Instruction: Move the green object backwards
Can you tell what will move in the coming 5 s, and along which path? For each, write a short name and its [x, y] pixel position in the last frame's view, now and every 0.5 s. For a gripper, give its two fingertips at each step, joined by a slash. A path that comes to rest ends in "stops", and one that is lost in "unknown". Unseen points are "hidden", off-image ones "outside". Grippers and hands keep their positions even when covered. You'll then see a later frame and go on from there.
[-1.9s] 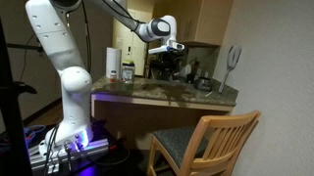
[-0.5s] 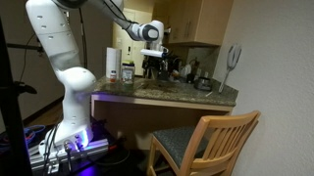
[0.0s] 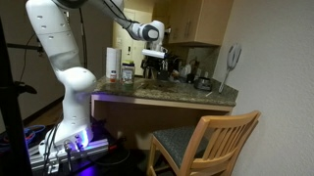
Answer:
gripper: [157, 77]/[145, 75] [156, 77]/[145, 75] [161, 75]/[149, 74] [156, 59]/[145, 57] [132, 62]/[122, 57] [131, 64]/[121, 58] [116, 52]/[101, 44] [112, 49]/[96, 42] [127, 68]/[114, 63] [129, 73]/[118, 69] [134, 72]/[122, 69]

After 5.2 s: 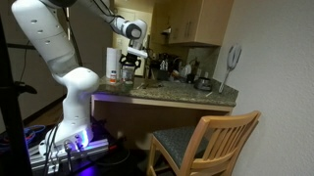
gripper: [134, 72]/[123, 69] [134, 72]/[122, 69] [134, 72]/[122, 69] [134, 73]/[123, 71] [130, 76]/[119, 76] [131, 77]/[121, 76] [133, 78]/[123, 77] [130, 81]/[120, 79] [131, 81]/[121, 79] stops

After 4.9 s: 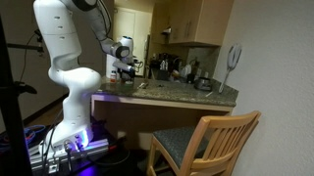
gripper: [131, 81]/[122, 78] [130, 80]/[121, 77] [128, 75]/[121, 71] [127, 61]/[121, 57] [128, 69]/[123, 65] [130, 78]/[125, 74] [131, 80]/[126, 77] [130, 82]/[126, 79] [131, 83]/[127, 80] stops

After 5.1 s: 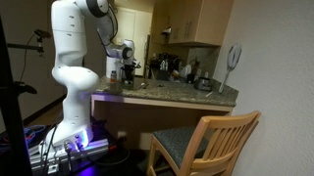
small green and white object: [129, 84] [128, 78] [124, 67] [117, 71] [119, 67] [121, 63] [122, 58] [121, 51] [120, 47] [123, 49] [132, 49]
gripper: [130, 84]/[128, 82] [131, 79]/[129, 76] [127, 66]/[124, 64] [119, 73]/[117, 70] [113, 74]/[110, 72] [118, 73]/[114, 70] [130, 57]/[125, 53] [126, 50]/[121, 45] [127, 51]/[120, 46] [128, 53]/[120, 49] [142, 50]/[134, 47]

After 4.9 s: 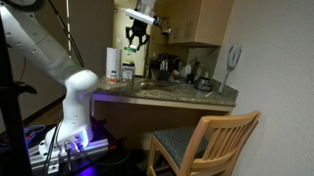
small green and white object: [131, 49] [134, 49] [138, 49] [144, 47] [150, 44] [149, 44] [140, 45] [130, 52] [124, 67] [120, 73] [118, 76]
gripper: [138, 51]/[131, 48] [142, 50]/[135, 47] [144, 50]/[137, 49] [154, 45]/[147, 45] [156, 43]/[149, 44] [159, 40]/[152, 41] [140, 46]/[134, 45] [138, 48]/[131, 47] [129, 68]/[123, 67] [127, 74]/[121, 72] [125, 75]/[119, 74]

